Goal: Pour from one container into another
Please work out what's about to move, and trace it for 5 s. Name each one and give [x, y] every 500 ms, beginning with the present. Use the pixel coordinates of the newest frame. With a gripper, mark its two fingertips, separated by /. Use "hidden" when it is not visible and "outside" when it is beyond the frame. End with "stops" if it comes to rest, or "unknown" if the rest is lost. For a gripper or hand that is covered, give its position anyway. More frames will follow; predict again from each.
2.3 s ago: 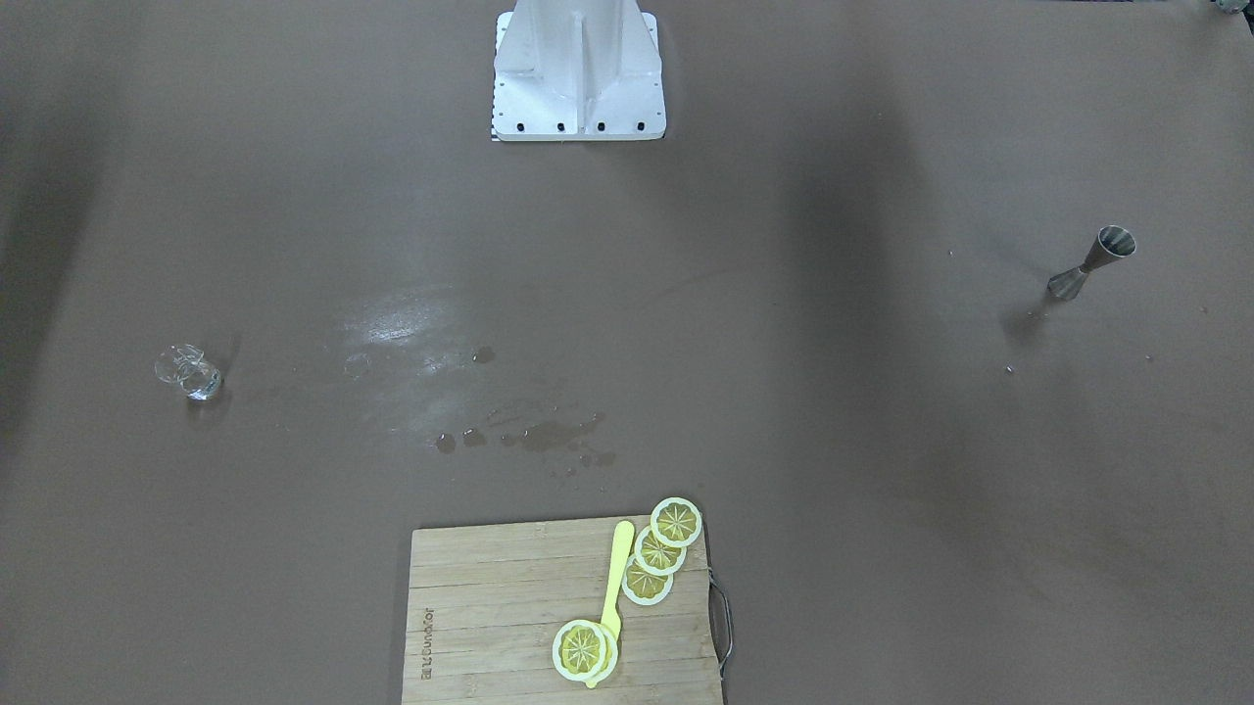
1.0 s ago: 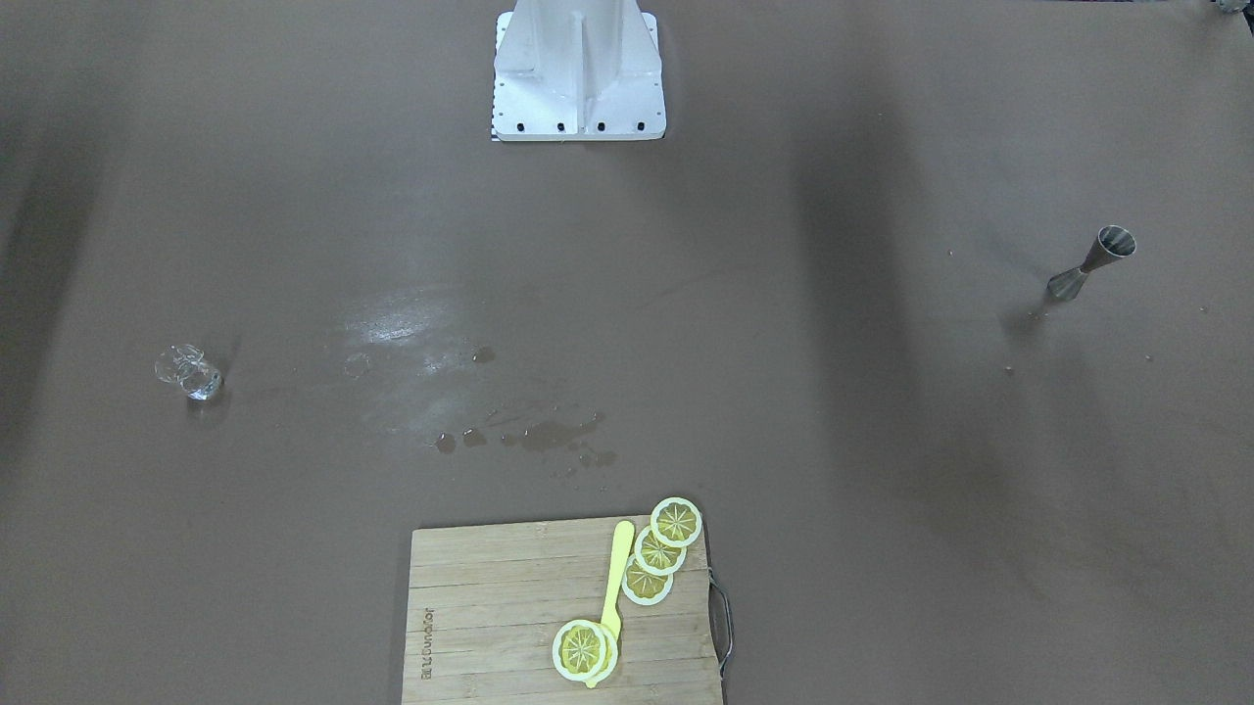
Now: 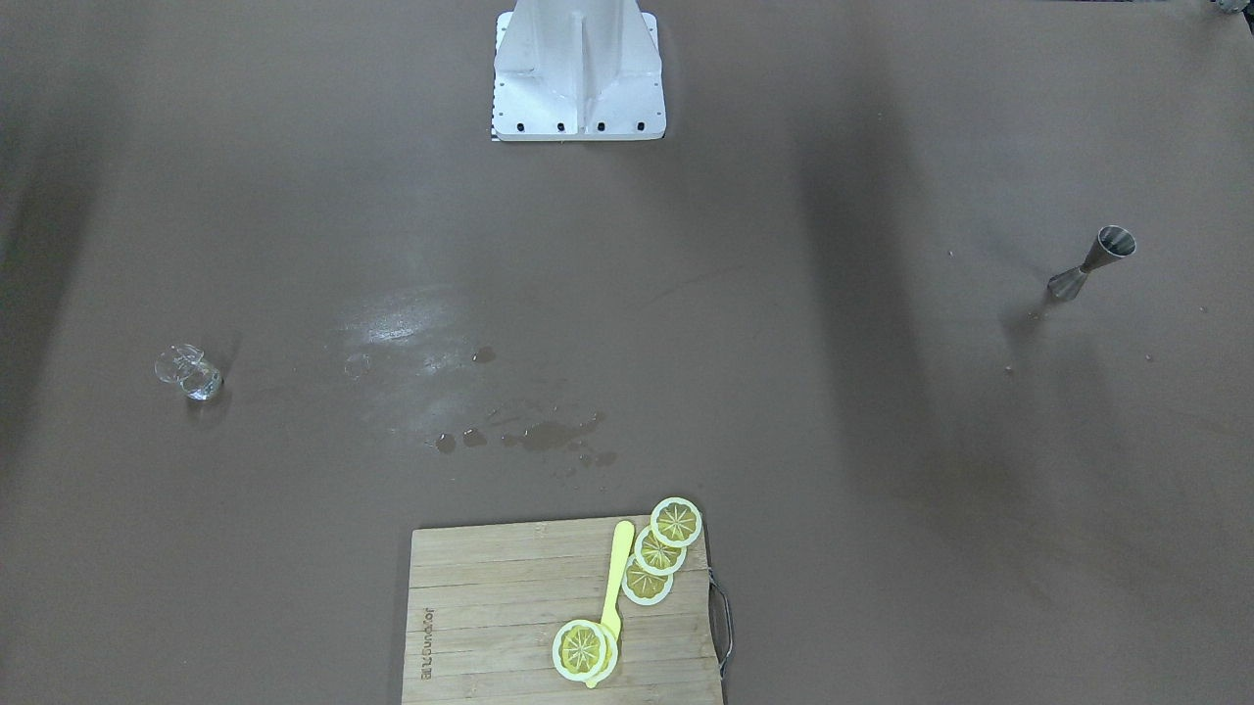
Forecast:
robot's left gripper: outside outside outside outside outside outside outside outside outside outside/[1225, 215] [1249, 242]/[1181, 229]
robot's right gripper: outside outside outside outside outside outside outside outside [32, 360]/outside [70, 338]/[18, 411] [105, 330]/[62, 399]

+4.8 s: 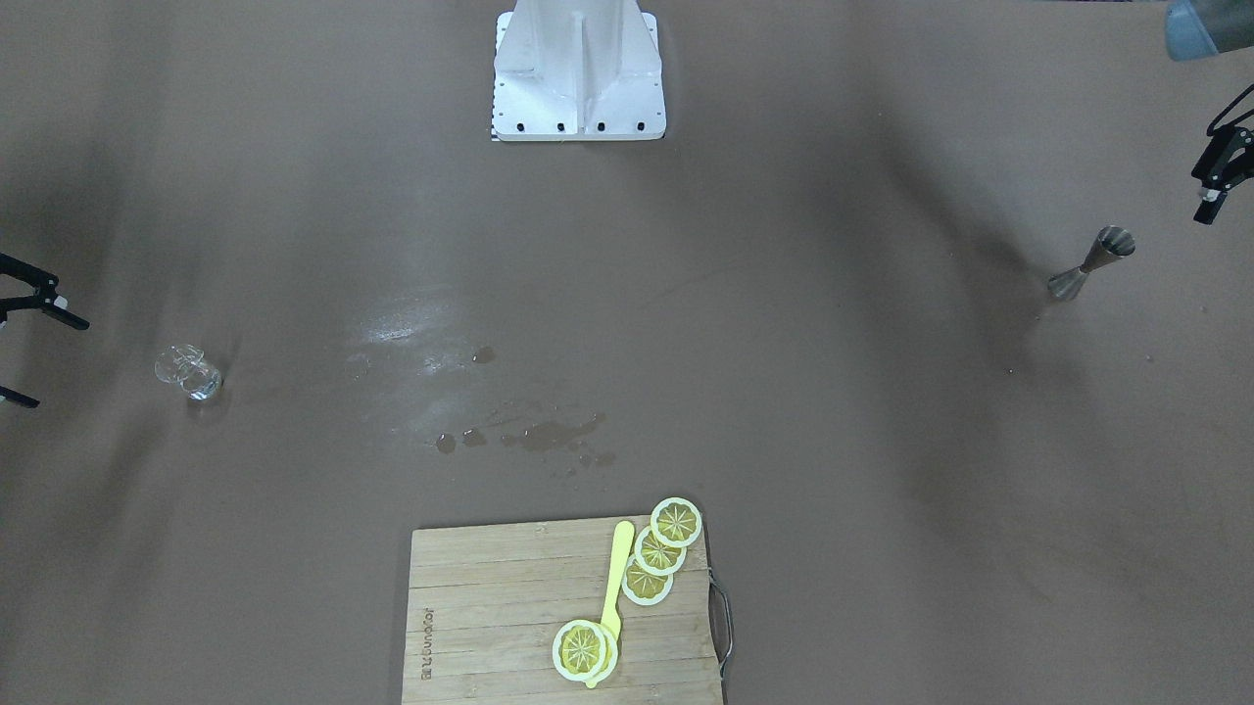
clear glass measuring cup: [190, 372] [190, 372] [191, 373] [192, 377] [193, 381] [194, 384] [195, 384] [196, 384] [188, 385] [175, 388] [160, 392]
robot's left gripper: outside/[1202, 226] [1212, 237]/[1146, 222] [1213, 222]/[1144, 205] [1223, 201]/[1154, 180] [1210, 187]/[1143, 162] [1204, 189]/[1133, 171] [1200, 188]/[1128, 174] [1223, 182]/[1149, 172] [1203, 189]/[1132, 180] [1173, 202]/[1105, 199] [1159, 207]/[1091, 204]
robot's right gripper: [93, 331]/[47, 402] [127, 326]/[92, 392] [160, 321]/[133, 386] [175, 350]/[147, 415] [184, 369]/[155, 435] [195, 359]/[169, 424] [206, 349]/[183, 413] [218, 350]/[198, 411] [219, 355]/[203, 405] [220, 367]/[209, 400] [188, 382]/[173, 417]

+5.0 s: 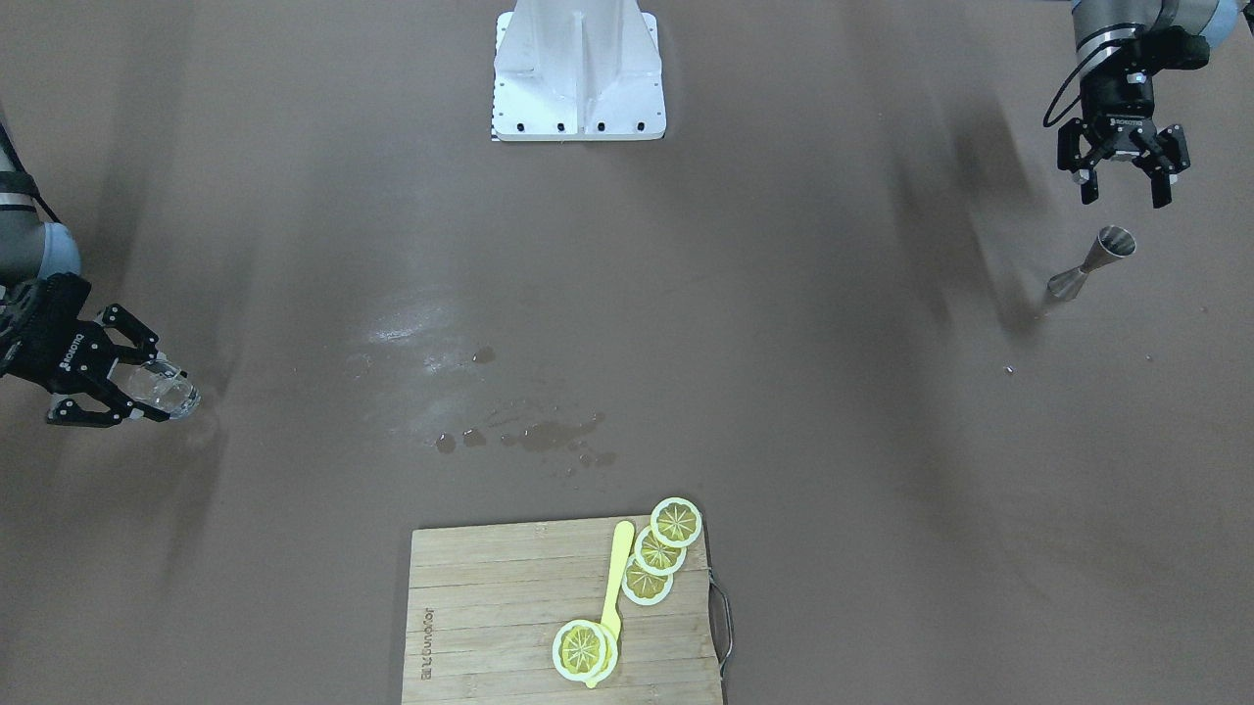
clear glass measuring cup: [163, 390] [134, 414] [128, 432] [131, 428] [135, 401] [131, 372] [133, 351] [140, 341] [141, 334] [146, 334] [153, 336]
robot's left gripper: [1160, 206]/[1093, 203] [1142, 214]/[1075, 212] [1130, 223]/[1065, 222] [1117, 231]/[1053, 230] [1108, 240]/[1046, 239] [1128, 246]/[1068, 247] [1129, 253]/[1069, 257] [1118, 259]/[1065, 263] [1116, 265]/[1065, 270] [1106, 269]/[1063, 273] [1105, 271]/[1070, 275]
robot's right gripper: [191, 381]/[177, 415] [164, 408]/[144, 446] [158, 428]/[136, 469] [167, 415]/[146, 457] [168, 395]/[146, 438] [164, 362]/[141, 405] [170, 342]/[145, 384] [178, 330]/[154, 373] [180, 323]/[155, 366] stops

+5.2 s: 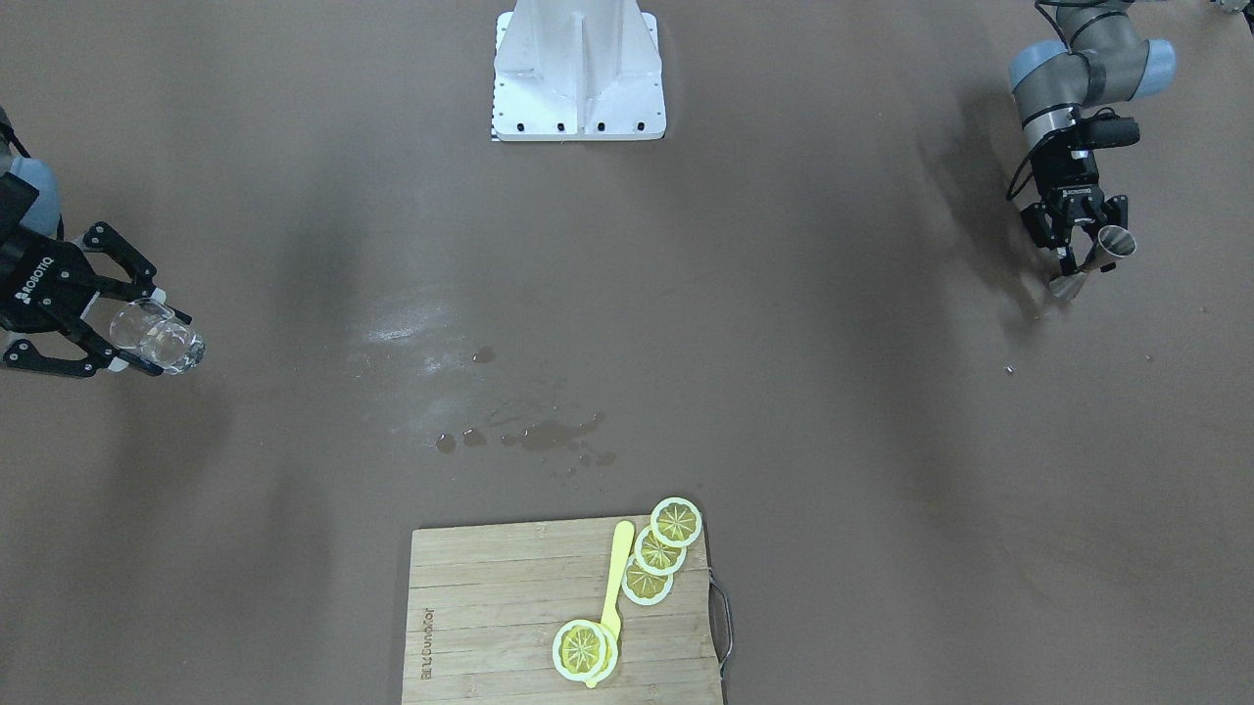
clear glass measuring cup: [157, 337] [163, 338] [163, 338] [167, 327] [186, 286] [206, 245] [265, 193] [291, 198] [316, 206] [327, 215] [338, 225]
steel double-cone jigger: [1089, 264] [1086, 263] [1079, 261] [1057, 257] [990, 252] [921, 246] [833, 238] [761, 268] [691, 302] [632, 320] [573, 338]
robot's left gripper: [1107, 271]/[1070, 275] [1104, 274]/[1076, 277] [1097, 275]/[1083, 277] [1072, 267]/[1058, 268] [1024, 261]/[1010, 261] [928, 262]/[913, 262] [838, 255]/[822, 254] [758, 281]/[740, 281] [708, 320]/[689, 319] [628, 342]/[608, 340] [575, 359]/[556, 356]
robot's right gripper: [194, 328]/[170, 371] [201, 329]/[176, 372] [201, 329]/[177, 371] [199, 326]/[174, 368] [205, 295]/[180, 338] [243, 238]/[221, 281] [299, 186]/[282, 229] [322, 183]/[305, 224] [343, 200]/[325, 241] [353, 207]/[337, 248] [358, 223]/[346, 263]

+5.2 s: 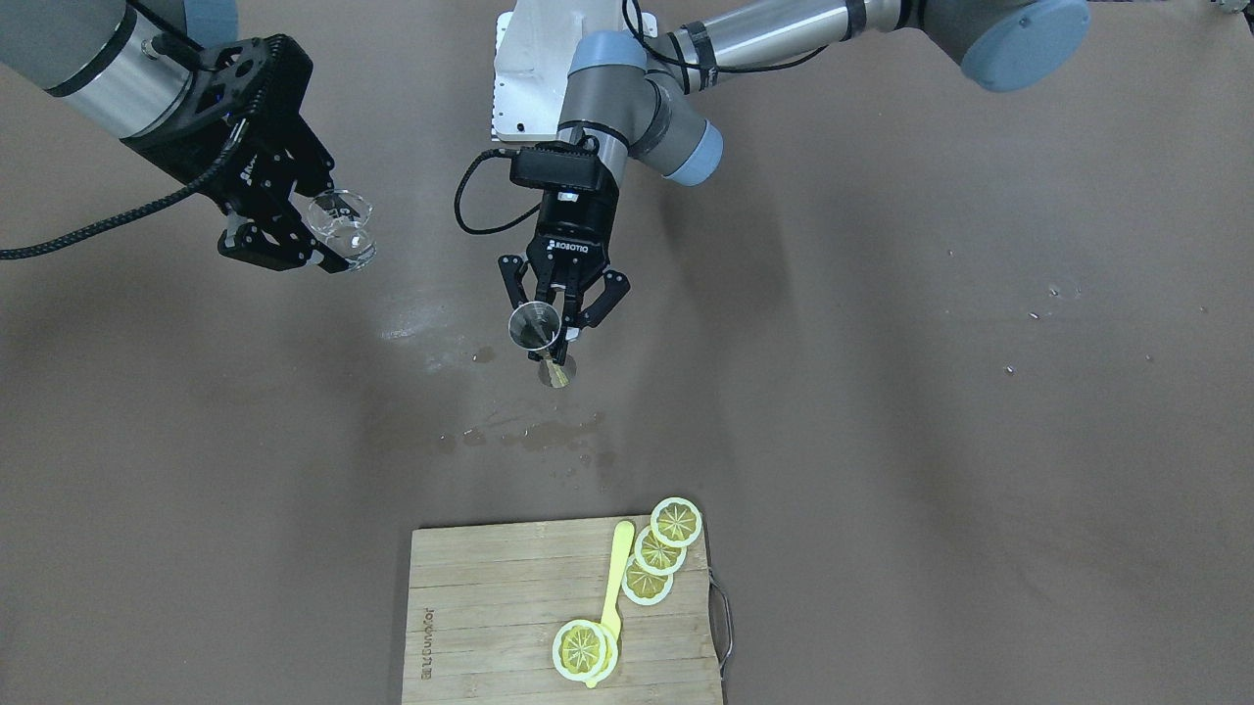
clear glass measuring cup: [343, 229] [349, 246] [353, 270] [357, 299] [362, 323] [371, 323] [380, 323] [389, 324] [395, 328] stops
steel double-cone jigger: [545, 347] [523, 345] [507, 343] [494, 341] [482, 339] stops
robot's left gripper: [557, 367]/[538, 364] [534, 368]/[516, 364] [515, 363]/[496, 358] [503, 361]/[484, 356] [493, 358]/[474, 353] [488, 357]/[469, 352] [489, 366]/[470, 360] stops
robot's right gripper: [360, 227]/[349, 268] [364, 235]/[354, 276] [357, 273]/[346, 317] [353, 291]/[342, 337] [370, 317]/[359, 366] [373, 329]/[365, 377] [379, 315]/[373, 363] [378, 307]/[374, 356] [391, 326]/[389, 376] [391, 338]/[390, 389] [382, 320]/[383, 371]

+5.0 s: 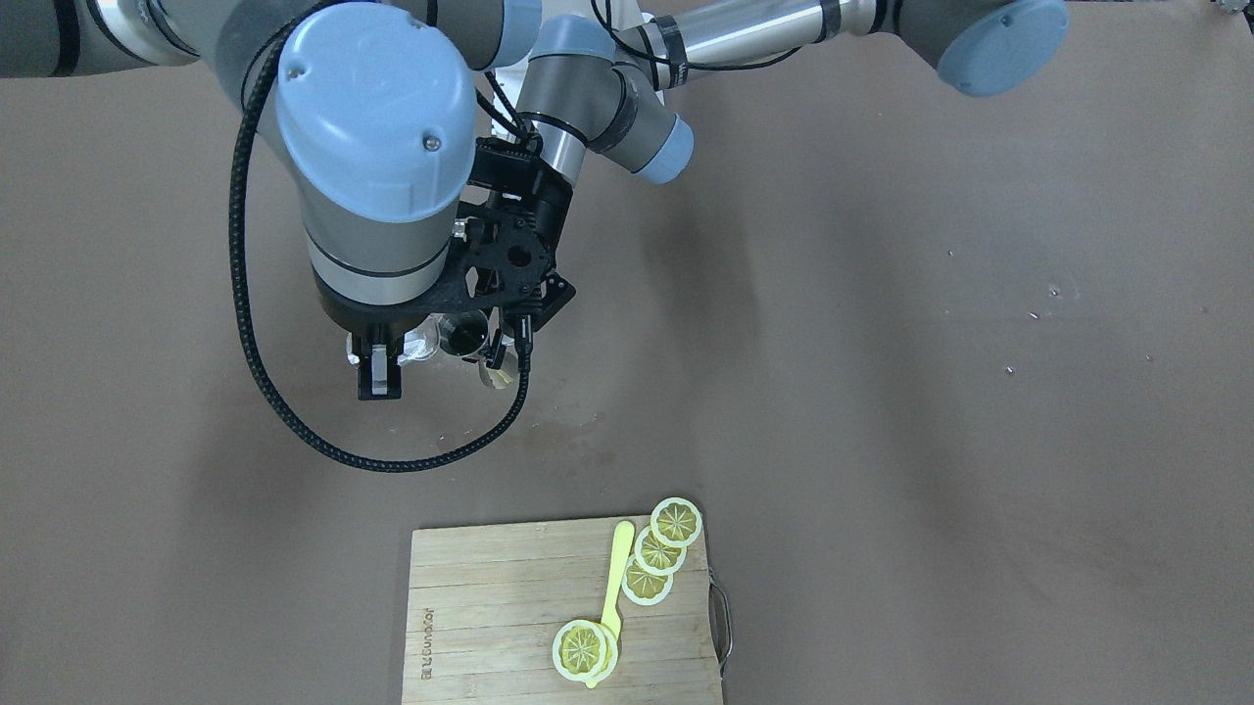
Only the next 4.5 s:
clear glass measuring cup: [398, 337] [400, 321] [403, 313] [407, 317] [411, 323] [413, 326] [415, 329] [394, 332] [357, 338] [325, 343]
robot's right gripper: [382, 322]/[383, 373] [386, 294]/[388, 345] [386, 282]/[389, 333] [391, 291]/[394, 341] [391, 302]/[395, 354] [395, 310]/[402, 362] [398, 311]/[407, 363] [379, 310]/[390, 363] [345, 319]/[355, 372] [300, 326]/[306, 379]

